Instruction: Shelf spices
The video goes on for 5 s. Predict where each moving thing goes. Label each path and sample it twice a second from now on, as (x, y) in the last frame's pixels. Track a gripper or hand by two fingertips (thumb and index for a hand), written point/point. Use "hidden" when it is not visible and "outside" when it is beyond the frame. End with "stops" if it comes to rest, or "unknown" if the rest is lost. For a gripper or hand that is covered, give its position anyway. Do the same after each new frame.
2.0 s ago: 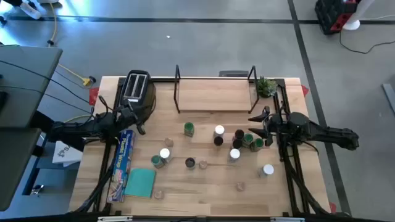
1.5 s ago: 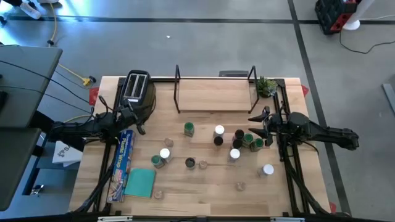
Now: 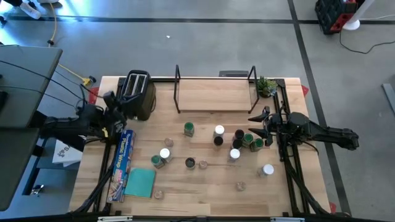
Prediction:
green-lidded spice jar: (189, 129) (189, 129) (189, 129) (189, 129) (189, 129) (189, 129) (198, 112) hidden hidden hidden (193, 80)
hand on the left: outside outside outside outside outside outside outside outside (163, 217)/(158, 210) (167, 208)/(160, 198) (167, 204)/(160, 194)
robot's left gripper: (143, 94)/(142, 97) (188, 95)/(189, 98) (190, 125)/(189, 133) (190, 123)/(188, 135) (191, 121)/(187, 133) (191, 126)/(189, 134) (199, 113)/(199, 121) (196, 79)/(198, 85) (194, 78)/(194, 85) (194, 76)/(194, 83) (192, 73)/(193, 81)

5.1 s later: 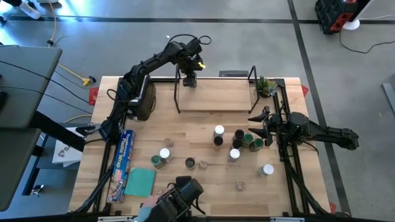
teal notebook: (140, 183) (140, 183) (140, 183) (140, 183) (140, 183) (140, 183) (140, 183) (140, 183) (141, 192) stops
robot's left gripper: (193, 73)/(193, 81) (190, 72)/(191, 82) (196, 95)/(196, 107) (166, 136)/(173, 148) (149, 159)/(156, 171) (149, 157)/(155, 169) (155, 157)/(161, 168) (155, 158)/(159, 165) (148, 162)/(151, 170) (188, 113)/(190, 120) (192, 91)/(192, 98)

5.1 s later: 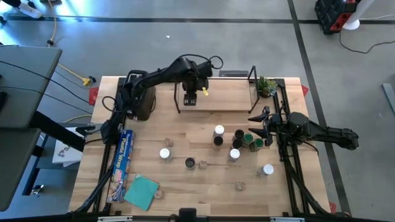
robot's left gripper: (192, 89)/(192, 97) (192, 83)/(192, 92) (192, 79)/(192, 87) (195, 83)/(194, 91) (195, 95)/(195, 98) (194, 92)/(194, 92) (191, 89)/(191, 89) (185, 91)/(185, 91) (203, 104)/(203, 104) (208, 113)/(208, 113) (161, 101)/(161, 101)
robot's right gripper: (248, 128)/(248, 120) (248, 128)/(248, 120) (248, 128)/(248, 120) (248, 128)/(248, 120) (248, 128)/(248, 120) (248, 128)/(248, 120) (248, 128)/(248, 119) (248, 128)/(248, 120) (248, 128)/(248, 120) (247, 125)/(249, 116) (274, 94)/(272, 90)

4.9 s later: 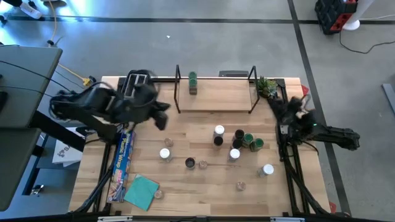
green-lidded spice jar: (247, 141) (247, 141) (247, 141) (247, 141) (247, 141) (248, 134) hidden hidden hidden hidden (193, 130)
robot's left gripper: (170, 104)/(170, 104) (148, 97)/(148, 97) (152, 109)/(152, 109) (154, 103)/(154, 103) (158, 107)/(158, 107) (159, 107)/(159, 107) (162, 107)/(162, 107) (162, 116)/(162, 116) (162, 123)/(162, 124) (167, 125)/(169, 131) (196, 123)/(195, 136)
robot's right gripper: (269, 99)/(266, 95) (257, 103)/(261, 99) (250, 143)/(251, 135) (251, 142)/(253, 134) (245, 141)/(247, 131) (250, 133)/(253, 126) (204, 116)/(206, 108) (191, 132)/(192, 125) (193, 132)/(193, 121) (213, 118)/(215, 104) (243, 110)/(250, 100)

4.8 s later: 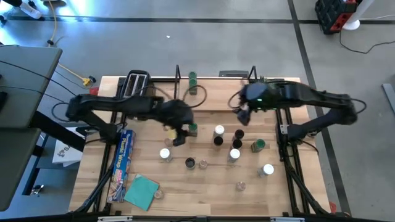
green-lidded spice jar: (193, 130) (193, 130) (193, 129) (193, 120) (194, 97) hidden hidden hidden hidden hidden hidden
robot's left gripper: (193, 125)/(193, 135) (195, 122)/(194, 135) (193, 121)/(193, 132) (195, 115)/(195, 123) (192, 93)/(192, 100) (192, 87)/(193, 97) (192, 88)/(192, 98) (190, 102)/(190, 108) (194, 106)/(194, 107) (195, 102)/(195, 102) (195, 103)/(195, 103)
robot's right gripper: (233, 110)/(240, 99) (248, 111)/(254, 100) (247, 104)/(255, 94) stops

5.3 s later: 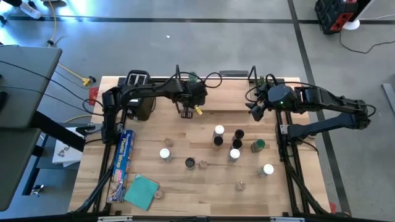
robot's left gripper: (192, 102)/(192, 102) (193, 99)/(193, 99) (192, 98)/(192, 98) (196, 102)/(196, 102) (199, 99)/(199, 99) (182, 85)/(182, 85) (161, 80)/(161, 80) (162, 87)/(162, 87) stops
robot's right gripper: (246, 104)/(254, 94) (246, 104)/(254, 94) (246, 104)/(254, 95) (246, 104)/(254, 95) (246, 104)/(254, 95) (227, 104)/(232, 94) (204, 97)/(205, 96) (198, 96)/(199, 96) (198, 93)/(199, 92) (218, 87)/(219, 86) (264, 126)/(265, 124)

